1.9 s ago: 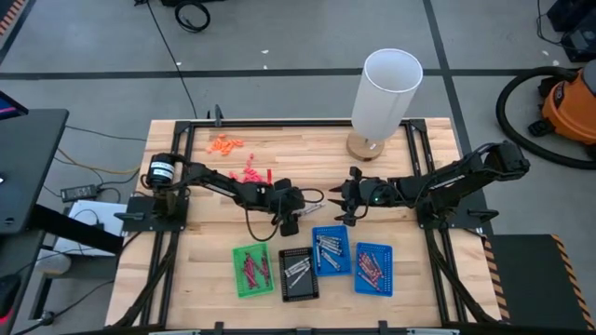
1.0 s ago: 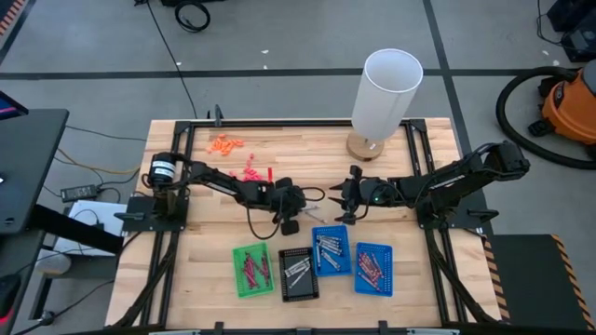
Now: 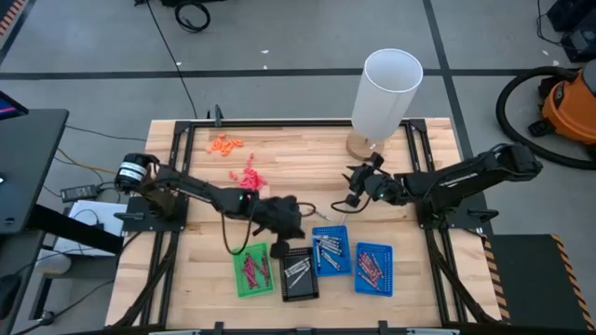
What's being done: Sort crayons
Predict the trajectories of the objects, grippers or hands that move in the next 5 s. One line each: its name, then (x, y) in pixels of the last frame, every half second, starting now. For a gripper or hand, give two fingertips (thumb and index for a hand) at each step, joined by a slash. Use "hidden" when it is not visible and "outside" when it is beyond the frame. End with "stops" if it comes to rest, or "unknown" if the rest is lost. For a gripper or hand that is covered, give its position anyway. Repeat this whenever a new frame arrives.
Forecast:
robot's left gripper: (305, 234)/(305, 235) (290, 264)/(290, 265) (288, 265)/(288, 266) (292, 263)/(290, 269) (309, 237)/(307, 245) (307, 227)/(304, 234) (301, 212)/(298, 220) (294, 218)/(292, 225) (291, 218)/(289, 225) (290, 216)/(289, 224) (277, 217)/(275, 225)
robot's right gripper: (342, 174)/(346, 167) (339, 179)/(343, 173) (338, 181)/(341, 175) (338, 184)/(342, 177) (337, 187)/(340, 180) (340, 188)/(342, 181) (342, 191)/(344, 185) (341, 198)/(342, 191) (346, 207)/(344, 200) (323, 205)/(323, 195) (311, 209)/(312, 198)

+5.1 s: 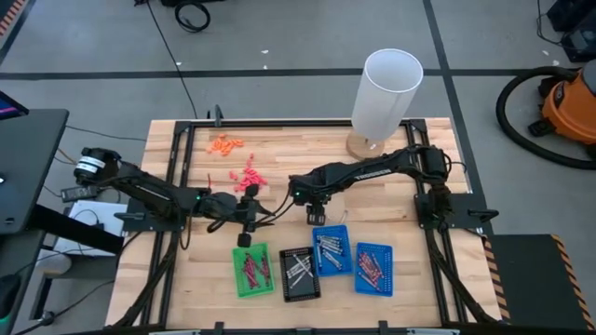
white wrapped crayon: hidden (319, 213) (322, 215) (322, 215) (320, 215) (319, 210) hidden hidden hidden hidden (301, 264)
robot's right gripper: (311, 211)/(313, 200) (312, 216)/(313, 206) (312, 218)/(312, 208) (310, 218)/(311, 209) (311, 216)/(311, 207) (311, 213)/(311, 211) (312, 204)/(312, 203) (311, 201)/(311, 199) (303, 215)/(303, 213) (295, 245)/(295, 243) (292, 264)/(291, 260)

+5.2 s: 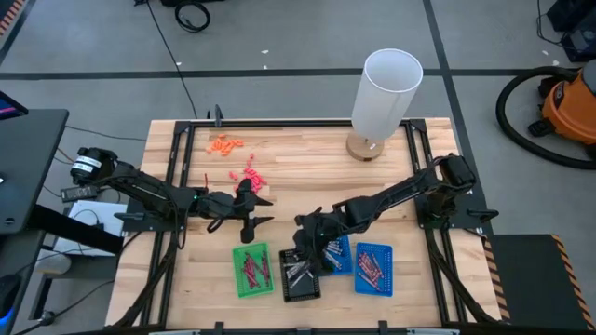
robot's left gripper: (273, 205)/(274, 218) (273, 177)/(276, 188) (265, 138)/(272, 147) (265, 156)/(270, 158) (275, 163)/(280, 162) (274, 159)/(280, 162) (245, 156)/(253, 162) (242, 159)/(250, 165) (238, 157)/(246, 164) (236, 152)/(244, 158) (269, 163)/(276, 170)
robot's right gripper: (295, 264)/(292, 256) (316, 209)/(314, 201) (332, 193)/(332, 186) (335, 195)/(336, 189) (340, 206)/(339, 200) (347, 210)/(343, 204) (345, 216)/(340, 210) (348, 222)/(343, 216) (347, 216)/(347, 215) (349, 211)/(348, 210) (345, 206)/(344, 204)

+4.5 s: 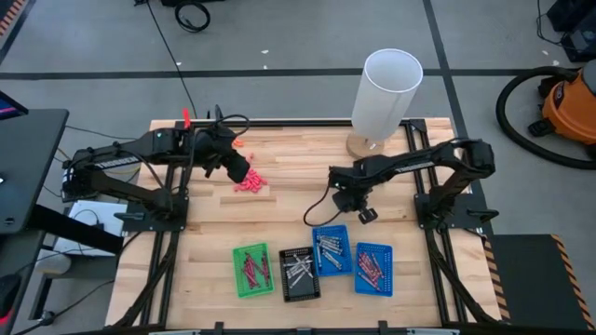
white wrapped crayon: hidden hidden hidden (309, 191) (304, 185) (305, 187) (307, 188) (305, 203) (304, 233) (308, 273) hidden
robot's left gripper: (236, 152)/(244, 158) (269, 163)/(276, 170) (297, 178)/(302, 184) (296, 179)/(301, 187) (303, 178)/(308, 186) (309, 180)/(311, 184) (310, 182)/(311, 182) (311, 185)/(311, 186) (308, 228)/(308, 229) (310, 268)/(310, 270) (319, 258)/(321, 267)
robot's right gripper: (349, 211)/(348, 210) (345, 206)/(344, 204) (316, 199)/(316, 198) (312, 195)/(312, 193) (306, 189)/(306, 187) (306, 193)/(306, 191) (306, 193)/(306, 192) (308, 197)/(308, 192) (340, 204)/(341, 196) stops

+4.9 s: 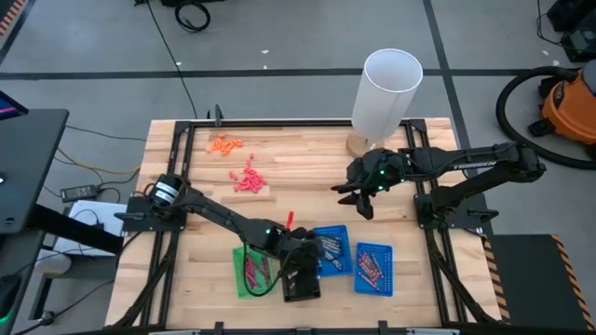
robot's left gripper: (317, 263)/(318, 270) (319, 239)/(322, 248) (300, 209)/(303, 218) (270, 192)/(272, 199) (251, 174)/(253, 179) (235, 167)/(235, 169) (229, 162)/(229, 163) (233, 164)/(234, 166) (231, 170)/(233, 173) stops
robot's right gripper: (338, 204)/(338, 195) (356, 195)/(356, 187) (376, 173)/(377, 167) (393, 151)/(394, 149) (401, 148)/(402, 147) (400, 149)/(401, 147) (385, 154)/(384, 153) (388, 149)/(387, 148) (383, 153)/(387, 148) stops

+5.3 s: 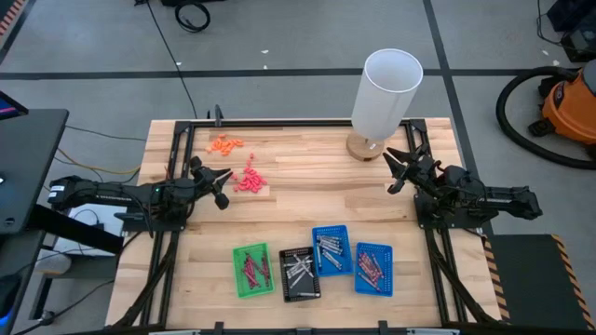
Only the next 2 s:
human hand: outside outside (7, 273)/(26, 272) (1, 279)/(15, 276) (0, 281)/(13, 277)

